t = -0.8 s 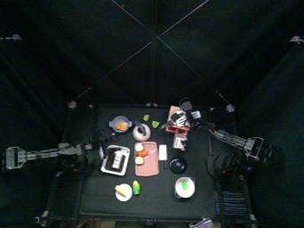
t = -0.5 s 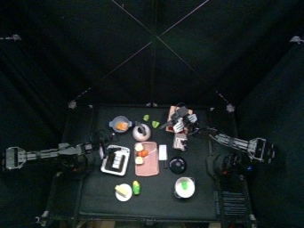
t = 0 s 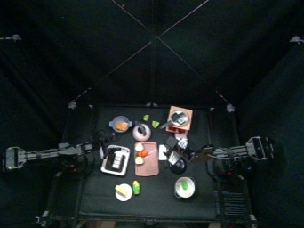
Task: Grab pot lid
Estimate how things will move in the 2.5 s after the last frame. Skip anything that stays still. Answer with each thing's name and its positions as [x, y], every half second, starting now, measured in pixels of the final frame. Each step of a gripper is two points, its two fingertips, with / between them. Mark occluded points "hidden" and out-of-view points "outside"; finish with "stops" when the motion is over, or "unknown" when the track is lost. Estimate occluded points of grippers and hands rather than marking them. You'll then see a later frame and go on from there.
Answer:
robot's right gripper: [164, 152]/[170, 143] [171, 165]/[177, 156] [176, 168]/[182, 159] [176, 169]/[181, 161] [174, 169]/[179, 161] [175, 168]/[178, 162]

